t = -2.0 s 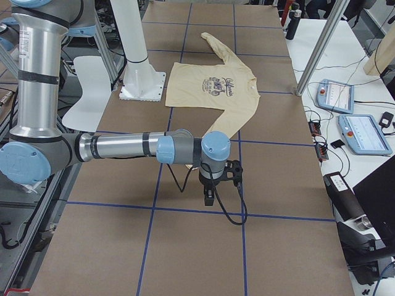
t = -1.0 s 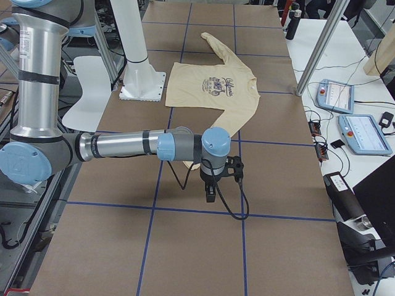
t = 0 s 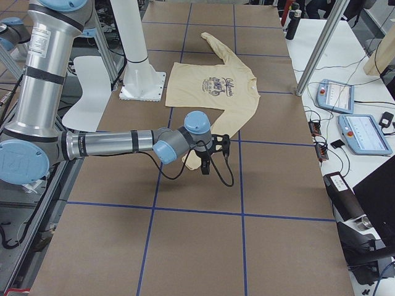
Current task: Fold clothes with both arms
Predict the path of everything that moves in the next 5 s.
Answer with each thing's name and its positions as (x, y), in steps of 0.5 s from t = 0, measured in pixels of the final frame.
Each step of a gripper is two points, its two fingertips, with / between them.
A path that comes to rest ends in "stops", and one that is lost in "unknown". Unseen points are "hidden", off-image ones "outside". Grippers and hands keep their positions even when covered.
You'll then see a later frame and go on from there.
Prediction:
robot's right gripper: (208, 153)/(207, 171) (203, 150)/(201, 166) (199, 152)/(197, 165) (197, 161)/(197, 171) (195, 163)/(195, 170) (194, 164)/(194, 171) (194, 166)/(193, 171) (194, 165)/(194, 165) (208, 143)/(208, 143) (231, 113)/(231, 113) (246, 77)/(246, 77)

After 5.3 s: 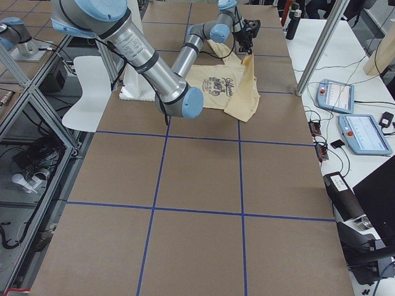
robot's left gripper: outside outside outside outside outside/(223, 1) (224, 12)/(217, 16) (217, 21)/(210, 25) (212, 27)/(204, 31) (210, 29)/(202, 34) (208, 32)/(201, 36) (206, 34)/(201, 37)
robot's right gripper: (250, 55)/(250, 55) (244, 42)/(244, 42) (246, 34)/(244, 41) (256, 38)/(251, 49) (253, 71)/(251, 82) (244, 102)/(247, 114) (230, 127)/(235, 142) (225, 135)/(229, 150) stops

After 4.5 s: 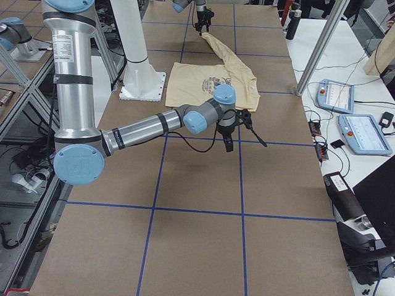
robot's left gripper: (208, 32)/(201, 36) (206, 34)/(201, 37) (204, 35)/(203, 36) (206, 34)/(205, 34) (217, 34)/(216, 34) (227, 35)/(227, 35) (236, 48)/(236, 48) (232, 75)/(232, 75) (232, 86)/(232, 92) (230, 80)/(227, 88) (222, 65)/(217, 72)
robot's right gripper: (224, 135)/(228, 151) (224, 135)/(228, 151) (224, 135)/(228, 151) (224, 135)/(229, 151) (224, 135)/(229, 150) (225, 134)/(229, 150) (225, 134)/(229, 149) (226, 133)/(229, 149) (226, 133)/(230, 149) (226, 131)/(230, 146) (223, 119)/(225, 135)

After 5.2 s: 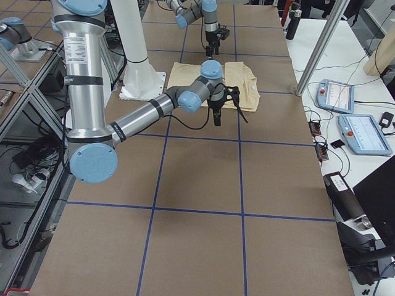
robot's left gripper: (218, 57)/(212, 64) (208, 45)/(203, 51) (193, 49)/(190, 53) (183, 56)/(181, 59) (180, 59)/(179, 61) (180, 61)/(179, 62) (179, 62)/(178, 63) (177, 63)/(176, 65) stops
robot's right gripper: (219, 111)/(219, 127) (201, 96)/(199, 110) (188, 94)/(184, 107) (186, 96)/(182, 108) (186, 96)/(182, 108) (186, 96)/(182, 108) (185, 96)/(182, 108) (185, 96)/(181, 108) (185, 96)/(181, 108) (182, 96)/(178, 108) (173, 98)/(168, 109)

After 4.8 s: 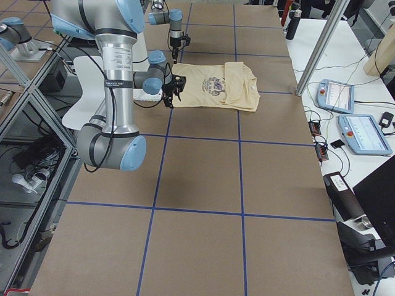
robot's right gripper: (177, 96)/(173, 108) (170, 100)/(167, 108) (168, 104)/(166, 108) stops

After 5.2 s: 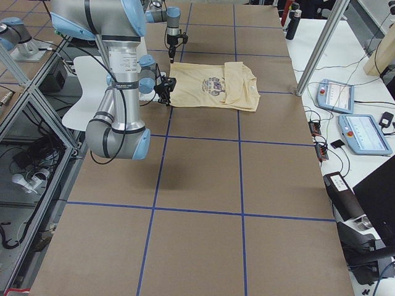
yellow long-sleeved shirt: (214, 86) (211, 83) (207, 80) (204, 77) (203, 78) (204, 79) (206, 80) (207, 82) stops
robot's left gripper: (172, 64)/(172, 64) (172, 63)/(172, 63) (168, 56)/(168, 56) (156, 35)/(156, 35) (170, 41)/(170, 41) (196, 45)/(196, 45) (204, 44)/(203, 44) (212, 53)/(212, 53) (216, 58)/(216, 58) (219, 55)/(219, 55) (219, 52)/(217, 56)
robot's right gripper: (169, 103)/(169, 105) (170, 103)/(170, 103) (175, 91)/(175, 91) (162, 71)/(162, 72) (178, 76)/(178, 76) (209, 79)/(209, 80) (222, 73)/(221, 74) (228, 86)/(228, 87) (231, 92)/(231, 93) (234, 94)/(234, 94) (235, 92)/(233, 98)

